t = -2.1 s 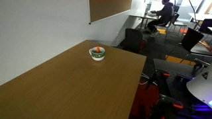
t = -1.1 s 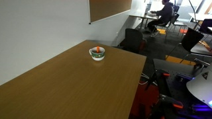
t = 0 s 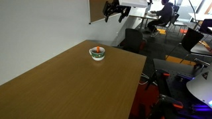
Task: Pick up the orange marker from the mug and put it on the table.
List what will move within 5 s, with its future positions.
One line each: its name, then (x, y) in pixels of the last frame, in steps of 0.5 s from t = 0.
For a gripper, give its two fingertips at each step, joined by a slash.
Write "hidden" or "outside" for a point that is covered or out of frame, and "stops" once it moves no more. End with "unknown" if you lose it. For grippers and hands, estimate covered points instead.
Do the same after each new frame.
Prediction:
gripper: (118, 21)/(106, 21) (116, 24)/(104, 24) (117, 26)/(105, 26) (112, 34)/(100, 34) (107, 41)/(95, 39) (105, 44)/(95, 43) (104, 46)/(95, 45) (102, 47)/(94, 46) (101, 46)/(93, 46) (100, 48)/(92, 47) (100, 48)/(93, 48)

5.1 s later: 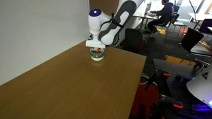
orange marker: (98, 52) (97, 52) (97, 52) (97, 52) (97, 52) (96, 52) (95, 48) (92, 50) (90, 53) (92, 58) (99, 67)
gripper: (100, 48)/(94, 48) (99, 48)/(94, 48) (98, 48)/(94, 48) (98, 49)/(95, 49) (99, 50)/(96, 50) (97, 49)/(95, 49) (95, 43)/(93, 43) (92, 37)/(90, 37) (86, 44)/(83, 44) (90, 52)/(87, 53) (94, 62)/(92, 63)

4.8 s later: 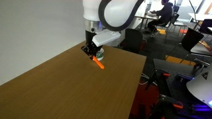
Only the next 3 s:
orange marker: (98, 62) (100, 75) (101, 85) (101, 91) (100, 98) (99, 95) (100, 97)
gripper: (94, 57)/(91, 58) (93, 72)/(92, 74) (93, 84)/(93, 87) (94, 89)/(94, 93) (92, 88)/(95, 98) (89, 81)/(91, 94) (89, 64)/(85, 77)

